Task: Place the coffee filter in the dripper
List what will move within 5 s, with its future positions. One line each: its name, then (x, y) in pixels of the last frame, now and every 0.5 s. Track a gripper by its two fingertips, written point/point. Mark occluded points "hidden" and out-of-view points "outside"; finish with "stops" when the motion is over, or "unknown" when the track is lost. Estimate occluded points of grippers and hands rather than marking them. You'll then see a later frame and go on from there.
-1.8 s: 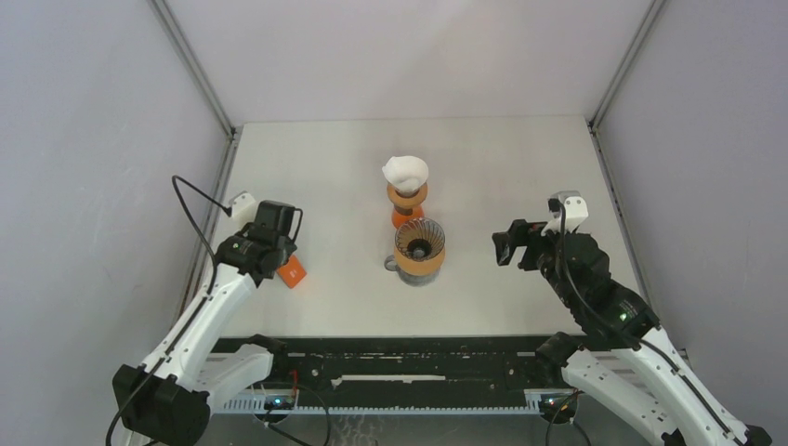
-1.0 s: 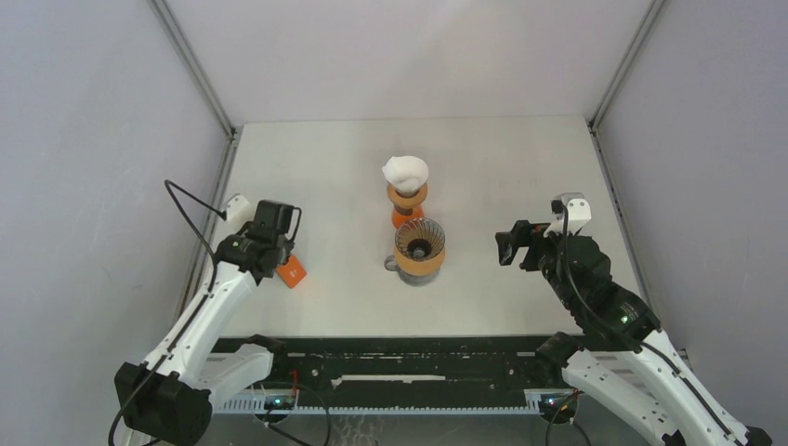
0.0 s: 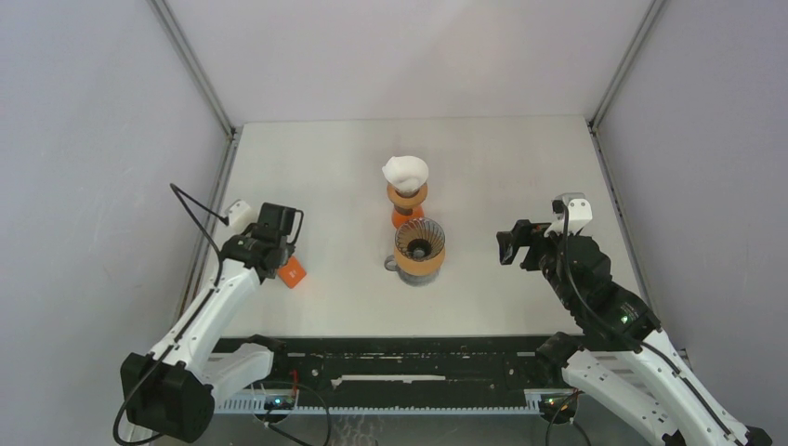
robot's left gripper: (270, 258)/(278, 251) (274, 255)/(276, 253) (273, 254)/(273, 254) (273, 250)/(273, 250) (266, 253)/(270, 249) (265, 247)/(268, 244) (265, 246)/(267, 244) (264, 248)/(267, 246) (264, 249)/(266, 247) (265, 239)/(268, 236) (268, 239)/(271, 237)

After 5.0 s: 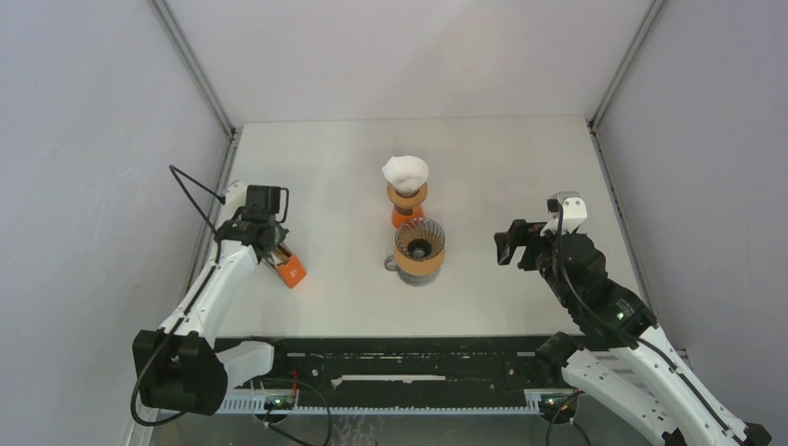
robot's left gripper: (268, 239)/(271, 237) (265, 240)/(268, 238) (262, 240)/(265, 238) (259, 246)/(265, 240) (249, 257)/(257, 248) (264, 253)/(264, 253) (273, 246)/(273, 246) (262, 252)/(271, 250) (263, 244)/(271, 242) (272, 251)/(274, 251) (272, 254)/(275, 253)

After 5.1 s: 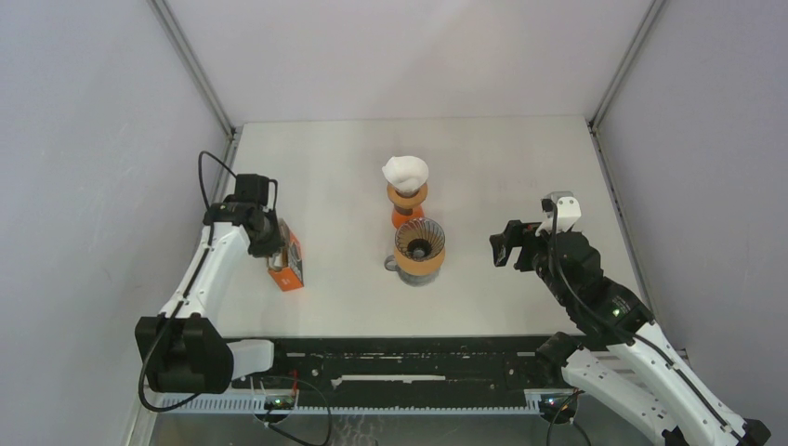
white paper coffee filter: (276, 251) (275, 251) (275, 251) (274, 251) (270, 244) (263, 222) (282, 199) (341, 192) (388, 190) (408, 196) (417, 202)
robot's left gripper: (272, 254)/(275, 253) (274, 253)/(279, 252) (275, 254)/(278, 253) (279, 258)/(280, 258) (274, 257)/(274, 257) (260, 242)/(260, 242) (276, 217)/(276, 217) (335, 210)/(335, 210) (373, 212)/(373, 212) (383, 213)/(383, 213) (403, 222)/(403, 222)
robot's right gripper: (492, 237)/(526, 234) (492, 237)/(526, 234) (491, 237)/(525, 235) (490, 238)/(523, 235) (489, 238)/(523, 235) (483, 242)/(516, 237) (479, 243)/(510, 236) (469, 237)/(498, 228) (454, 224)/(482, 215) (445, 215)/(472, 208) (431, 203)/(455, 200)

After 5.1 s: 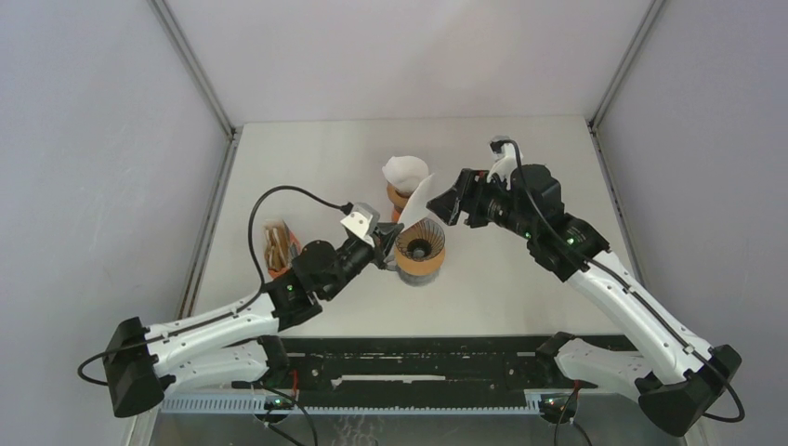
white paper coffee filter: (417, 203) (411, 200) (402, 196) (399, 197) (397, 198) (396, 200) (402, 200) (408, 200) (414, 201) (416, 210) (412, 220)
robot's left gripper: (403, 223)/(403, 223) (402, 224)/(402, 224) (391, 219)/(391, 219) (384, 215)/(384, 215) (391, 213)/(391, 213) (398, 215)/(398, 215) (404, 219)/(404, 219) (405, 220)/(405, 220) (373, 215)/(379, 218) (362, 211)/(374, 215) (375, 209)/(386, 216)
robot's right gripper: (429, 203)/(453, 202) (411, 212)/(435, 211) (431, 198)/(452, 198) (431, 203)/(442, 201) (413, 210)/(420, 214) (415, 202)/(418, 213) (411, 200)/(411, 210) (413, 201)/(413, 203) (423, 198)/(423, 198) (422, 209)/(422, 209) (418, 221)/(418, 221)

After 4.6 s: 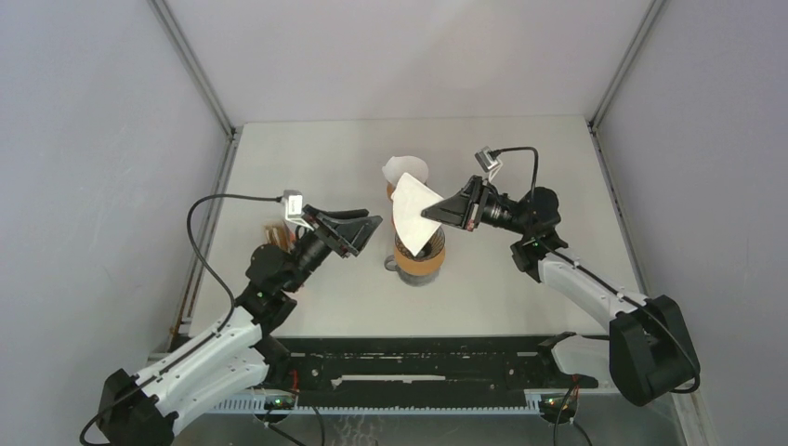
white paper coffee filter: (415, 213) (411, 222) (408, 228) (408, 229) stops
robot's left gripper: (367, 210)/(379, 215) (377, 210)/(387, 216) (374, 207)/(381, 210) (376, 209)/(382, 211) (379, 212)/(384, 214) (379, 215)/(384, 216) (373, 210)/(379, 212) (375, 211)/(379, 217) (382, 216)/(385, 219) stops
robot's right gripper: (422, 211)/(422, 211) (416, 222)/(416, 222) (414, 226)/(414, 226) (414, 225)/(414, 225) (414, 226)/(414, 226) (414, 227)/(414, 227) stops

